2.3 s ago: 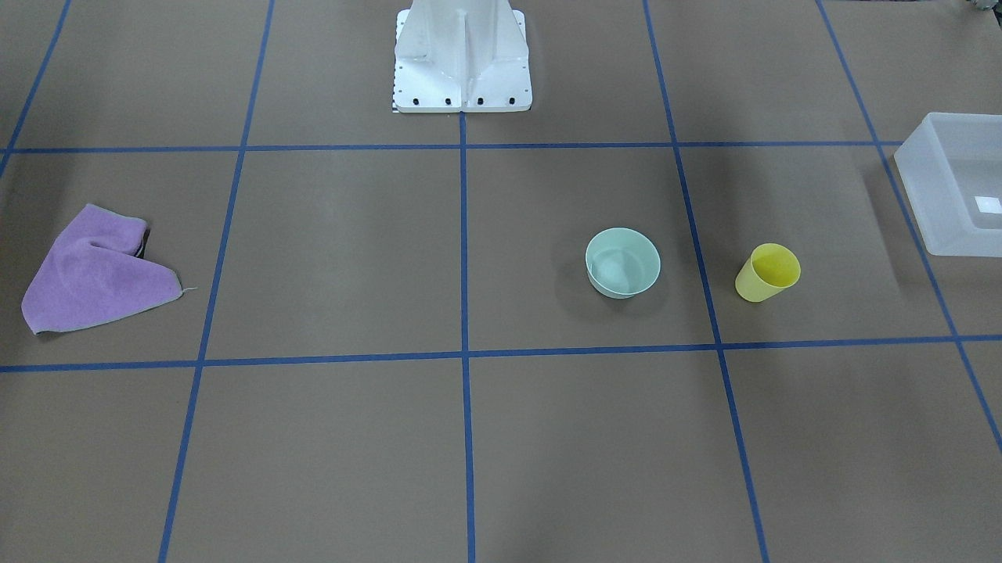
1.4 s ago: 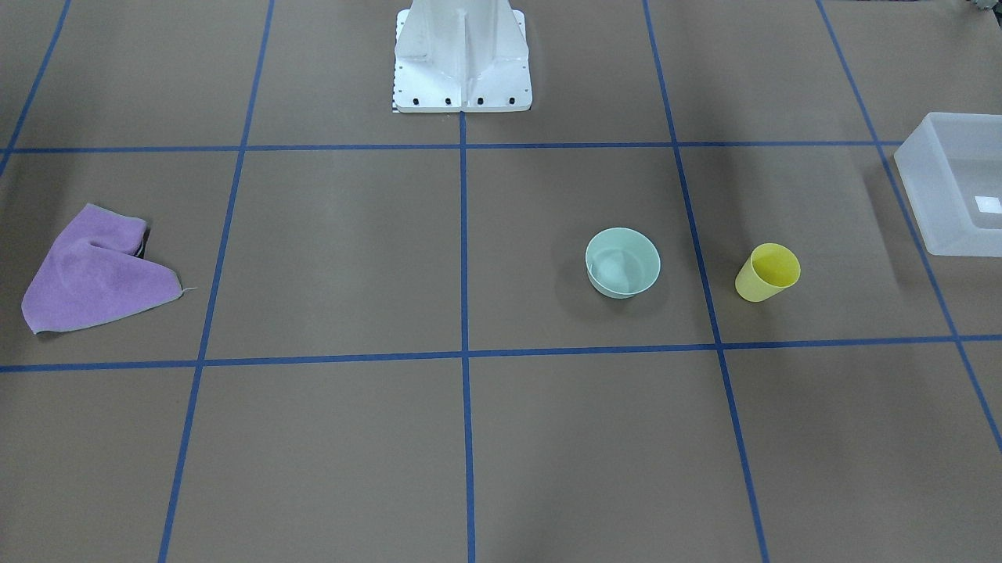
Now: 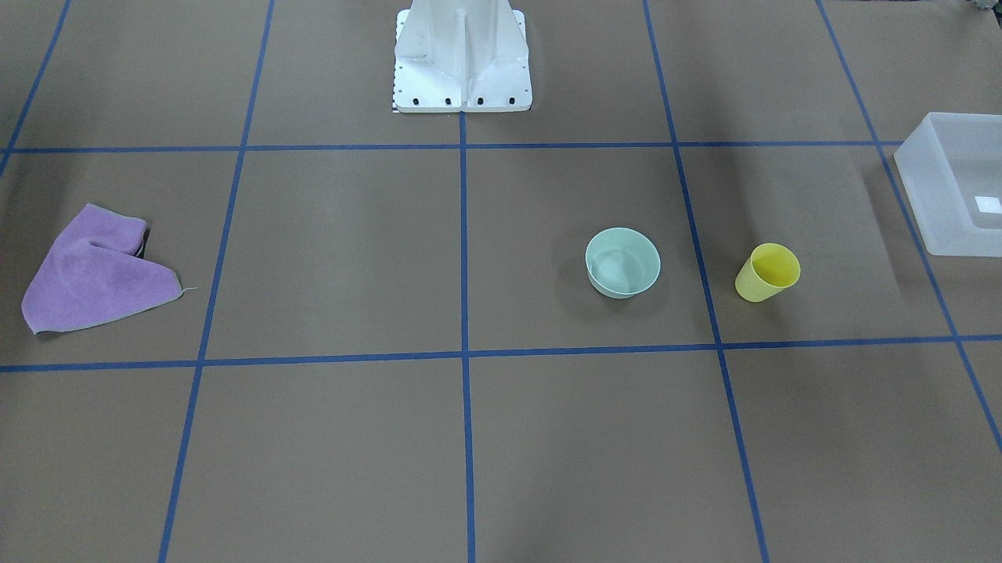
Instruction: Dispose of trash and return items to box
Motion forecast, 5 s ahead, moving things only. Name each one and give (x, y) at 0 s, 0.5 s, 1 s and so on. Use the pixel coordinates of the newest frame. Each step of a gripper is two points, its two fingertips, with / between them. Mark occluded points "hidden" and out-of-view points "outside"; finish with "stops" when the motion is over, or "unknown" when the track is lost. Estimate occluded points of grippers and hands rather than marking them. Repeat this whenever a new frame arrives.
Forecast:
yellow cup: (767, 272) (767, 272) (767, 272) (767, 272) (767, 272) (769, 267) (814, 245) (891, 210) (968, 176) (1000, 163) (999, 168)
robot's left gripper: outside outside (914, 250)/(868, 257) (834, 259)/(789, 267) (807, 256)/(765, 263) (787, 262)/(773, 265) (825, 239)/(824, 239) (919, 187)/(918, 187) outside outside outside

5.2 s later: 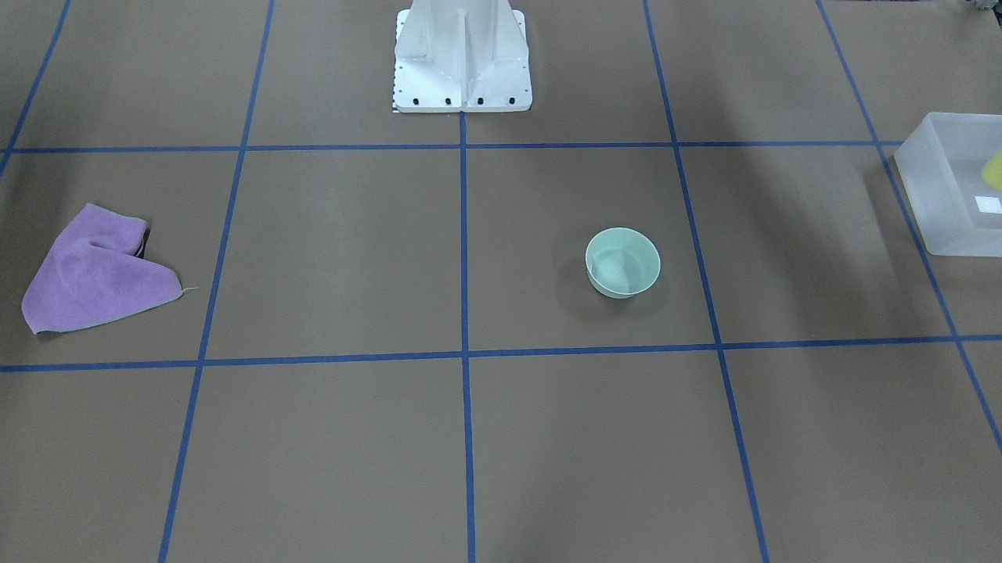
yellow cup: (999, 169) (993, 176) (987, 183) stops
robot's left gripper: outside outside outside outside/(992, 183) outside outside outside outside/(975, 207) (994, 208)/(945, 214) (982, 211)/(933, 216) (973, 213)/(924, 217)
robot's right gripper: outside outside outside outside outside outside outside (78, 249)/(24, 250) (112, 255)/(56, 257) (119, 272)/(70, 274) (99, 269)/(95, 269)

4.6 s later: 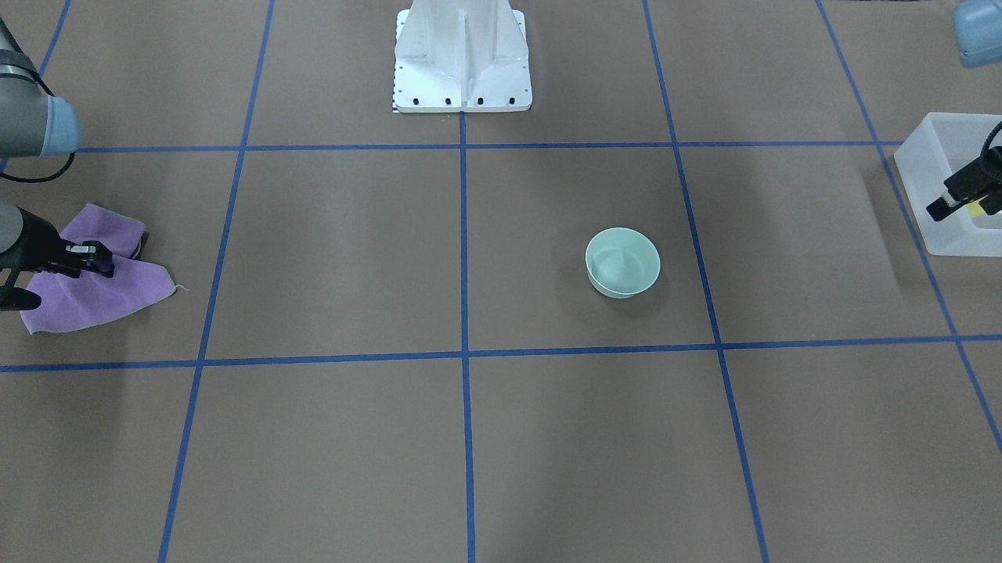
purple cloth: (94, 274) (79, 260) (64, 246) hidden hidden hidden hidden hidden hidden hidden hidden
mint green bowl: (622, 263) (622, 263) (622, 263) (622, 263) (619, 263) (615, 263) (610, 263) (639, 273) (680, 286) (820, 285) (942, 283)
robot's left gripper: (981, 211)/(932, 216) (970, 214)/(921, 218) (882, 230)/(834, 238) (755, 246)/(708, 256) (693, 247)/(648, 256) (661, 267)/(620, 275) (637, 263)/(634, 264) (637, 256)/(636, 256) (697, 278)/(696, 278) (839, 299)/(838, 299) outside
robot's right gripper: (116, 272)/(77, 274) (98, 266)/(96, 267) (68, 234)/(66, 234) outside outside outside outside outside outside outside outside

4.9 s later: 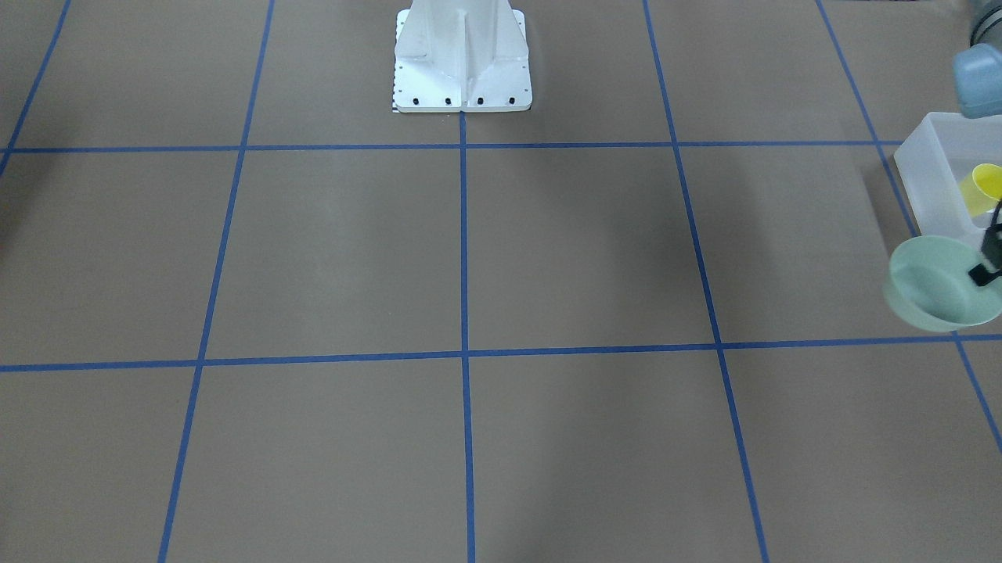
robot's left gripper: (983, 279)/(982, 279) outside outside outside outside outside outside outside outside outside outside

